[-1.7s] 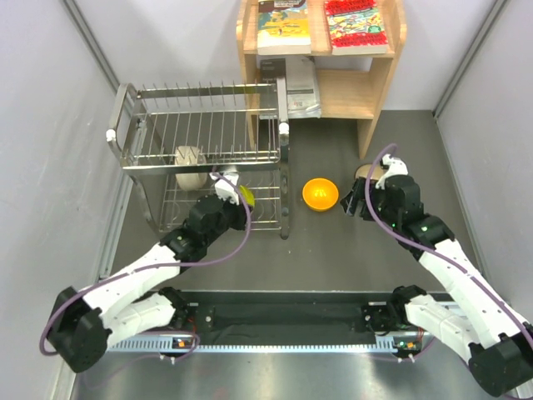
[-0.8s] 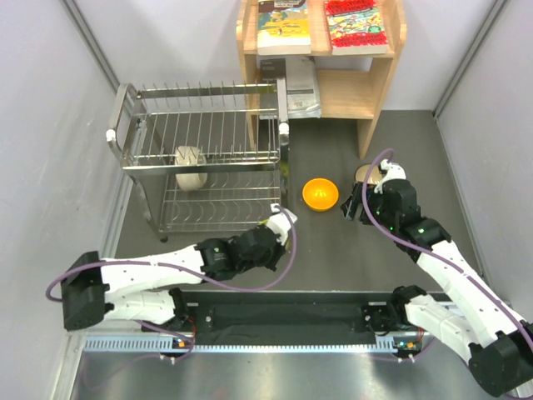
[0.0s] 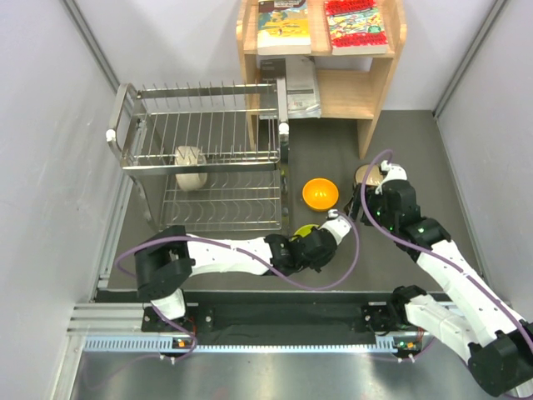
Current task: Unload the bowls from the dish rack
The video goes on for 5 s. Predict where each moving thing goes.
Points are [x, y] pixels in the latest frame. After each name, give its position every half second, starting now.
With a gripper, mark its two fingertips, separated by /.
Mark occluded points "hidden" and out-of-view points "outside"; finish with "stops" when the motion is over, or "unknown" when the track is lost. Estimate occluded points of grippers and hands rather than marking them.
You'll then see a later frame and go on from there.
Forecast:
lime green bowl: [309, 240] [312, 242] [316, 243] [317, 244] [315, 242] [318, 199] [321, 187] stops
robot's left gripper: [321, 251]/[325, 255] [315, 243]/[332, 259] [291, 220]/[313, 232] [277, 221]/[300, 231] [272, 224]/[295, 233] [269, 224]/[291, 231] [257, 225]/[280, 232] [252, 227]/[275, 233] [231, 226]/[257, 227] [190, 216]/[218, 205] [183, 214]/[206, 205]
robot's right gripper: [346, 207]/[370, 210] [346, 211]/[370, 213] [331, 229]/[353, 228] [326, 238]/[341, 238] [332, 239]/[332, 239] [338, 195]/[339, 195] [340, 186]/[341, 186] [335, 186]/[339, 187] [334, 185]/[345, 185] [346, 176]/[363, 177] [346, 191]/[363, 192]

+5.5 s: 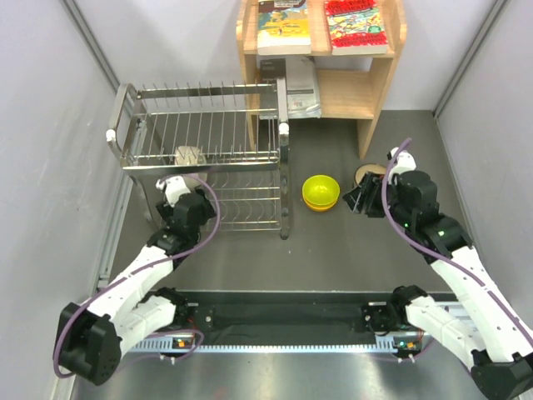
off-white ceramic bowl: [191, 168] [191, 168] [191, 168] [191, 168] [191, 168] [192, 166] [196, 163] [206, 158] stops
robot's left gripper: [180, 213]/[204, 203] [178, 208]/[199, 196] [170, 200]/[194, 188] [173, 190]/[197, 181] [187, 184]/[209, 180] [200, 180]/[209, 179] [203, 174]/[210, 173] [200, 175]/[213, 173] [206, 177]/[223, 177] [208, 186]/[227, 189] [206, 180]/[229, 187]
robot's right gripper: [345, 195]/[362, 196] [342, 199]/[359, 200] [339, 205]/[356, 205] [336, 209]/[352, 208] [335, 214]/[351, 213] [334, 216]/[350, 215] [334, 217]/[350, 216] [334, 218]/[349, 218] [332, 219]/[348, 219] [331, 220]/[346, 220] [328, 223]/[343, 222]

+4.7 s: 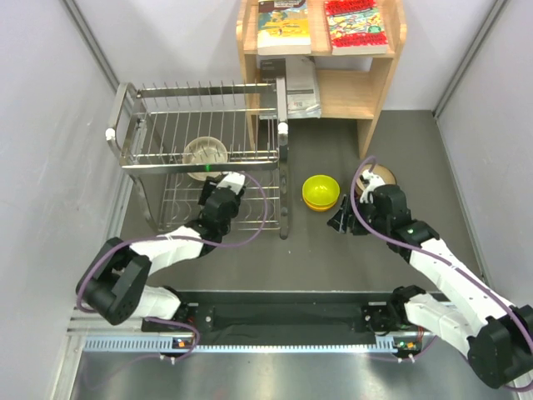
off-white ceramic bowl: [206, 158] [206, 158] [206, 158] [206, 158] [205, 158] [196, 163] [195, 167] [203, 178] [215, 194] [244, 218] [279, 238]
robot's left gripper: [210, 188]/[228, 193] [210, 169]/[232, 177] [204, 174]/[226, 182] [206, 174]/[226, 183] [209, 171]/[223, 177] [214, 171]/[215, 172] [214, 172]/[215, 173] [226, 182]/[228, 183] [234, 198]/[236, 199] [265, 227]/[267, 228] [304, 258]/[305, 260]
robot's right gripper: [329, 222]/[344, 222] [327, 223]/[342, 223] [326, 225]/[341, 225] [326, 222]/[340, 222] [325, 222]/[340, 222] [326, 222]/[341, 222] [326, 222]/[341, 222] [326, 222]/[341, 222] [327, 221]/[343, 221] [331, 207]/[348, 207] [336, 203]/[354, 204]

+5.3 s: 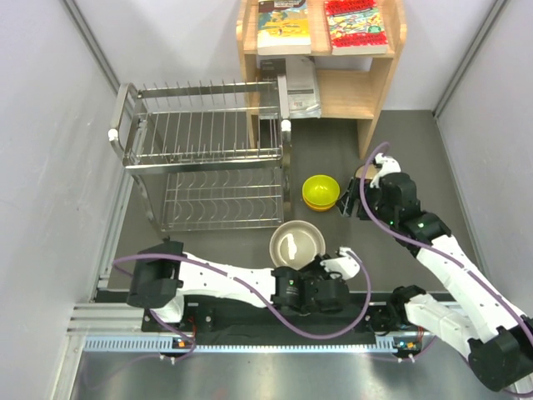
lime green bowl: [321, 191] [321, 191] [321, 191] [321, 191] [319, 190] [317, 187] [311, 182] stops
orange bowl: [320, 194] [320, 194] [320, 194] [320, 194] [319, 193] [317, 191] [311, 185] stops
off-white ceramic bowl: [297, 246] [332, 234] [353, 221] [359, 219] [354, 221] [342, 221] [332, 217] [332, 220] stops
robot's left gripper: [314, 264]/[316, 265] [347, 254]/[348, 256] [371, 238]/[372, 239] [368, 239]/[369, 240] [373, 241]/[374, 243] [364, 246]/[365, 247] [347, 232]/[348, 234] [347, 236]/[348, 238] [342, 239]/[350, 249] [360, 225]/[374, 244] [289, 179]/[312, 198]
robot's right gripper: [338, 202]/[360, 203] [360, 192]/[385, 196] [373, 185]/[399, 191] [373, 186]/[398, 192] [373, 188]/[399, 194] [371, 190]/[399, 197] [374, 182]/[402, 191] [383, 172]/[412, 182] [385, 171]/[414, 181] [389, 170]/[419, 182] [386, 174]/[415, 186]

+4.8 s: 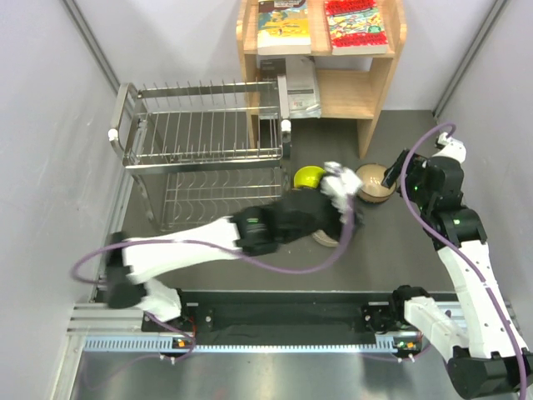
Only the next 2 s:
robot's left gripper: [343, 200]/[363, 221] [226, 186]/[251, 192] [181, 196]/[210, 192] [179, 205]/[211, 200] [175, 209]/[206, 204]
robot's right gripper: [388, 172]/[417, 183] [384, 175]/[413, 186] [381, 171]/[409, 177] [380, 170]/[409, 176] [385, 173]/[414, 180]

